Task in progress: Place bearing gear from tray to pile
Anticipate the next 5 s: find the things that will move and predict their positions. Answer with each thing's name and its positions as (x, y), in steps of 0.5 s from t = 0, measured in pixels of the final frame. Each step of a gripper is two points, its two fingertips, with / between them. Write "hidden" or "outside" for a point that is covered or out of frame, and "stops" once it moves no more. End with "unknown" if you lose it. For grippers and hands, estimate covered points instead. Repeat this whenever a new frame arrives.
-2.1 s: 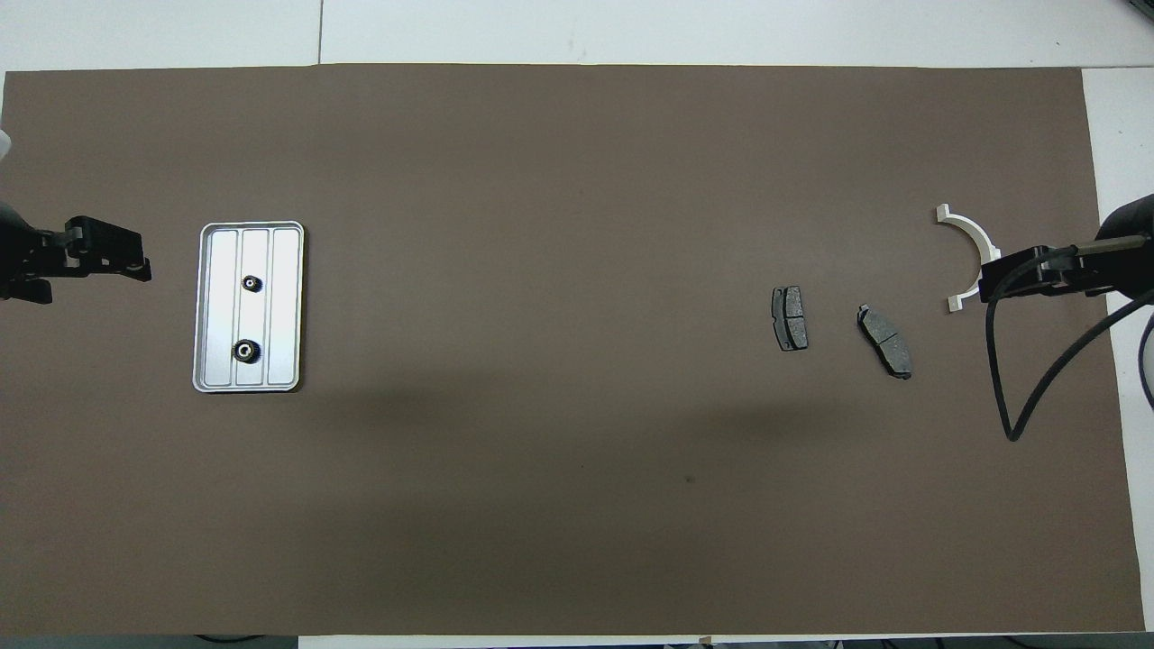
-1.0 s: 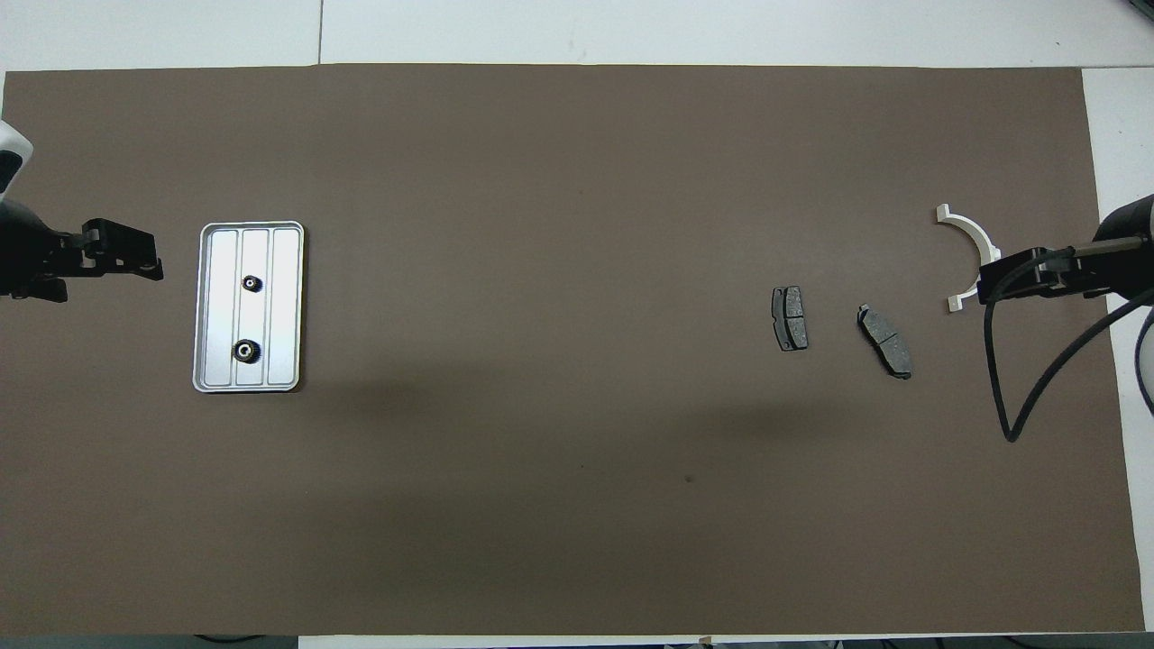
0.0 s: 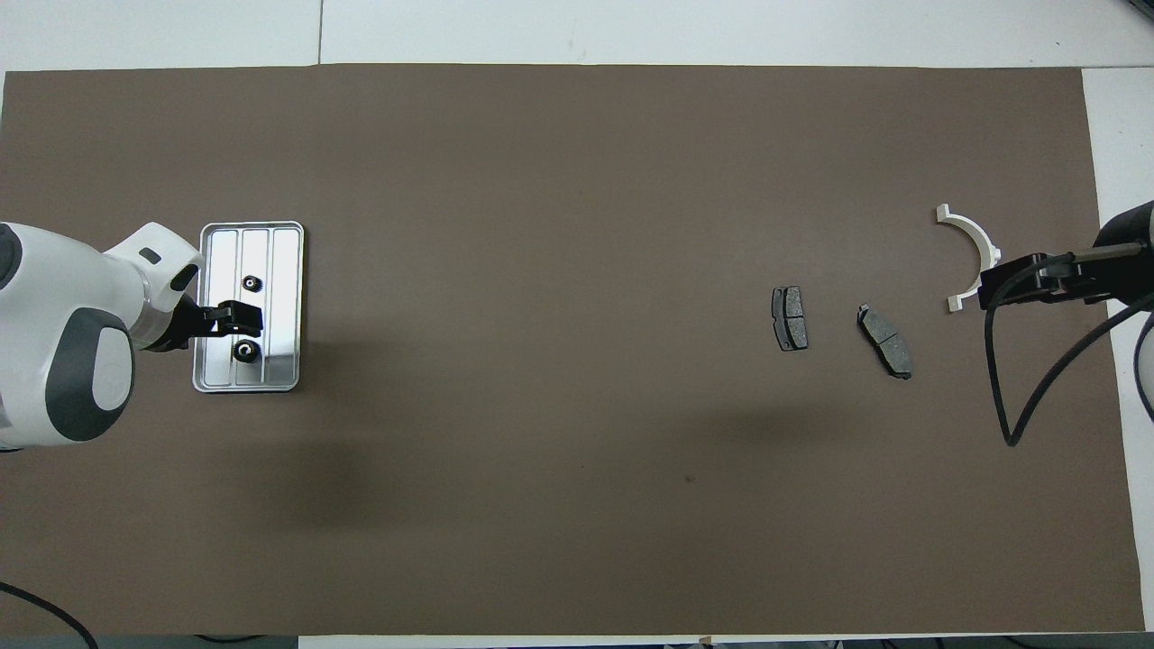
large black bearing gear: (247, 352) (247, 352) (247, 352) (247, 352) (254, 339) (269, 312) hidden hidden hidden (573, 319) (573, 319)
robot's left gripper: (251, 326)/(184, 338) (258, 338)/(200, 348) (265, 341)/(213, 349) (265, 347)/(219, 354) (260, 347)/(237, 351) (333, 288)/(310, 297) (529, 284)/(507, 297) (582, 306)/(562, 318) (587, 311)/(568, 324) (577, 301)/(539, 325) (428, 245)/(367, 276)
robot's right gripper: (1088, 291)/(989, 297) (1087, 292)/(989, 298) (1089, 294)/(990, 299) (1086, 297)/(989, 302) (1087, 300)/(989, 305) (1089, 301)/(991, 306) (1093, 301)/(995, 307) (1124, 294)/(1029, 302) (1122, 299)/(1027, 308) (1107, 295)/(1015, 303) (974, 217)/(891, 224)

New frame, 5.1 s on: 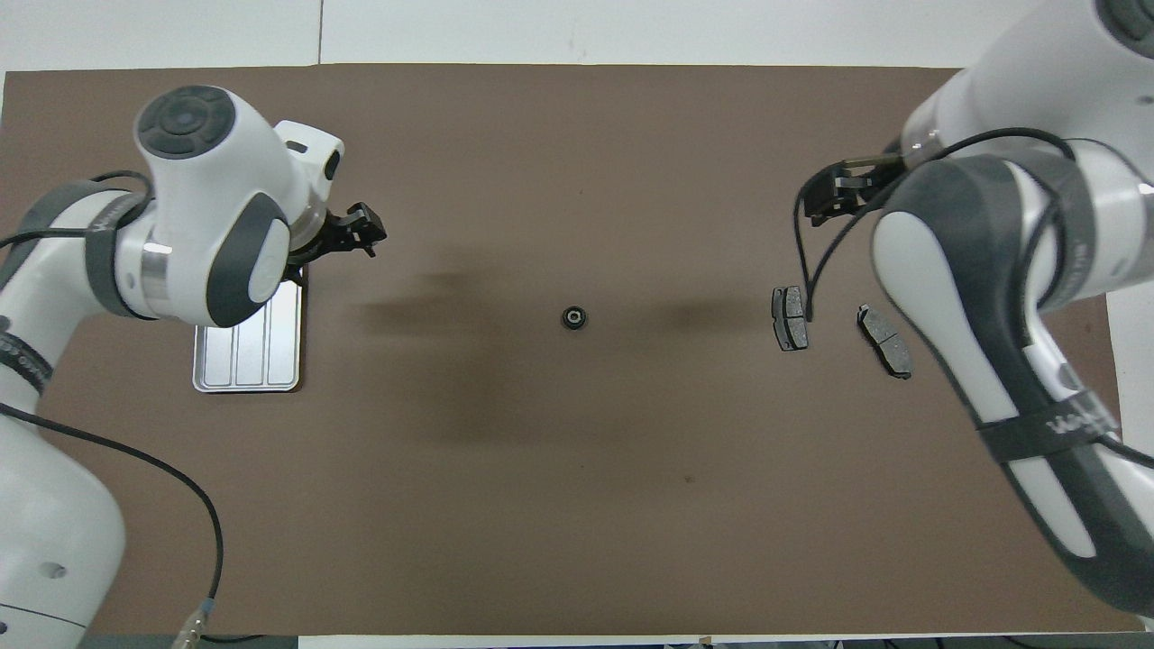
small black bearing gear: hidden (252, 283) (252, 283) (252, 283) (252, 283) (252, 283) (253, 283) (283, 269) hidden hidden hidden
robot's left gripper: (369, 248)/(305, 276) (272, 254)/(214, 270) (259, 271)/(219, 279) (260, 277)/(220, 285) (262, 276)/(222, 283) (263, 279)/(225, 286) (256, 280)/(240, 283) (276, 270)/(261, 274) (445, 259)/(431, 268) (570, 297)/(556, 306) (576, 295)/(563, 304)
robot's right gripper: (898, 213)/(817, 216) (682, 260)/(607, 255) (604, 287)/(536, 289) (595, 305)/(531, 310) (595, 317)/(534, 324) (601, 321)/(543, 327) (589, 320)/(567, 322) (693, 256)/(669, 259) (925, 214)/(900, 221) (908, 236)/(886, 242) (909, 248)/(888, 254)

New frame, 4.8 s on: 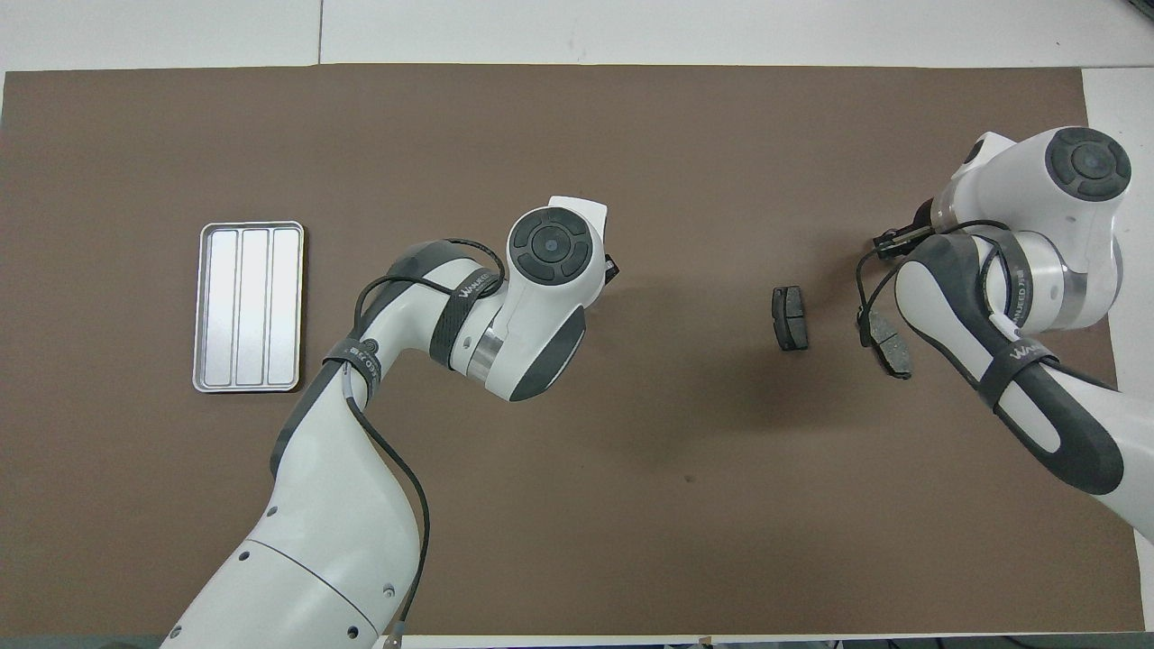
robot's left gripper: (578, 294)/(565, 303) (575, 296)/(563, 305) (563, 277)/(521, 307) (238, 228)/(157, 269) (78, 306)/outside (110, 300)/(18, 326) (105, 271)/(13, 297) stops
robot's right gripper: (907, 242)/(885, 249) (909, 254)/(882, 261) (927, 224)/(863, 241) (809, 209)/(737, 222) (622, 279)/(552, 288) (600, 286)/(536, 293) (602, 288)/(540, 295) (604, 291)/(543, 298) (597, 299)/(553, 304) (596, 296)/(580, 298) (742, 215)/(726, 219)

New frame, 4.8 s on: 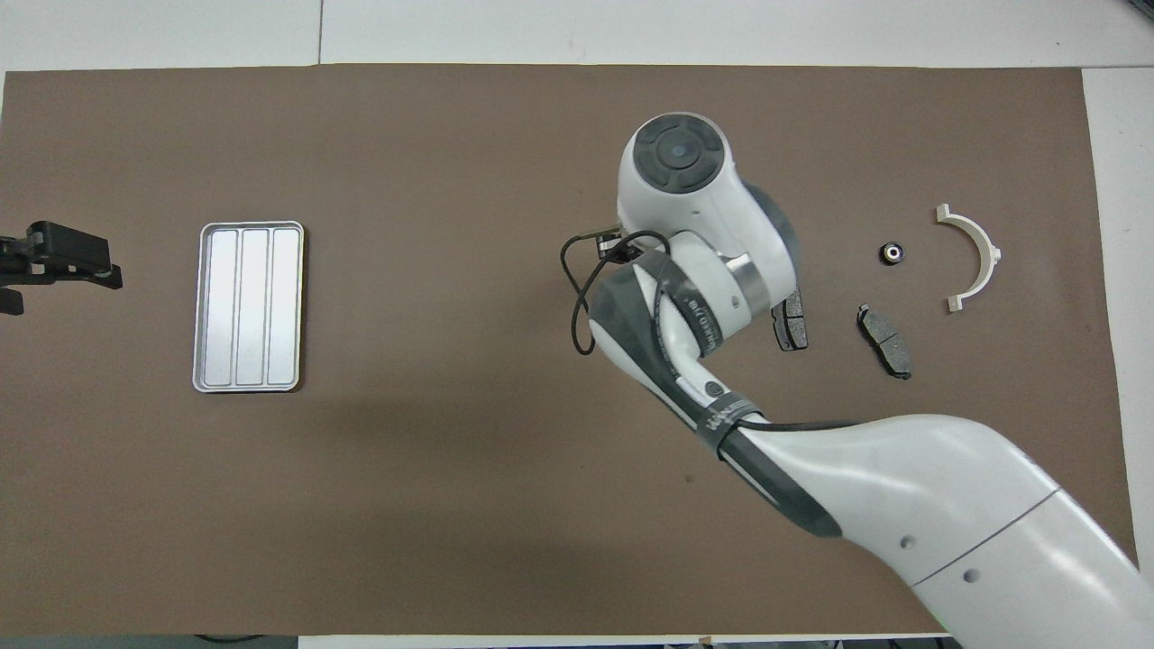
robot's right gripper: (661, 252)/(645, 254) (837, 209)/(820, 214) (847, 245)/(832, 250) (849, 257)/(835, 262) (854, 255)/(828, 265) (909, 217)/(844, 239) (1092, 166)/(998, 177) outside/(1059, 274) (1083, 279)/(981, 284) (1028, 287)/(928, 298) (1039, 288)/(938, 296)

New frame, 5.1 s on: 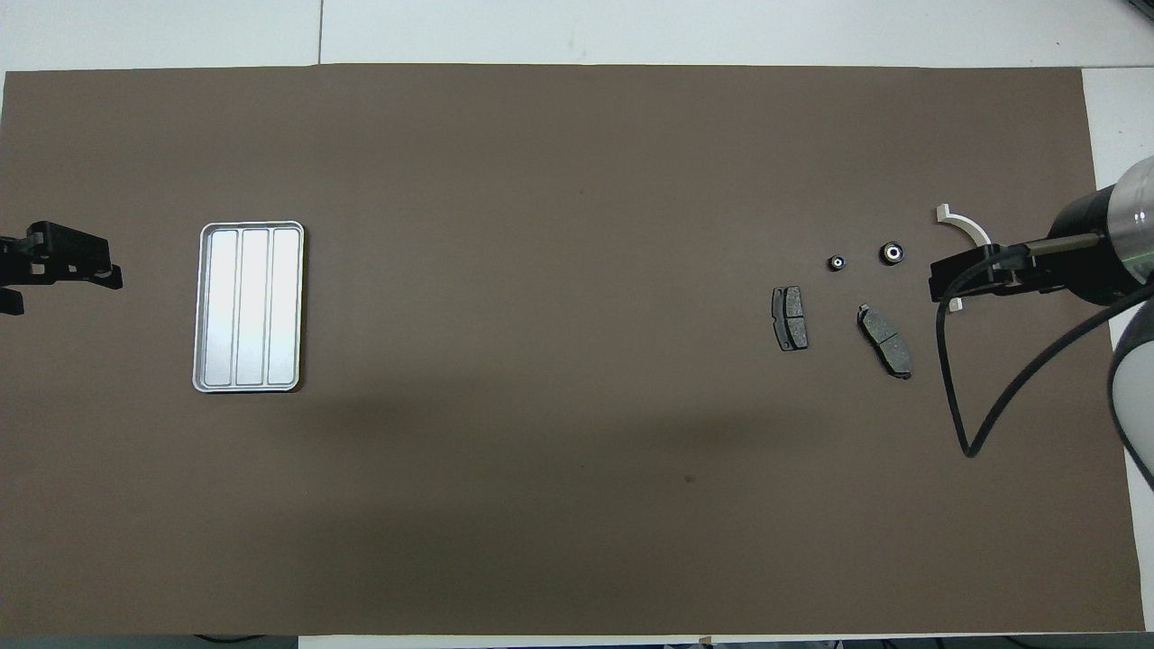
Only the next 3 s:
robot's right gripper: (1041, 281)/(940, 289) (1039, 278)/(938, 286) (1053, 275)/(953, 281) (1057, 276)/(956, 280) (1060, 281)/(959, 283) (1117, 287)/(1014, 281) (1127, 292)/(1023, 285)

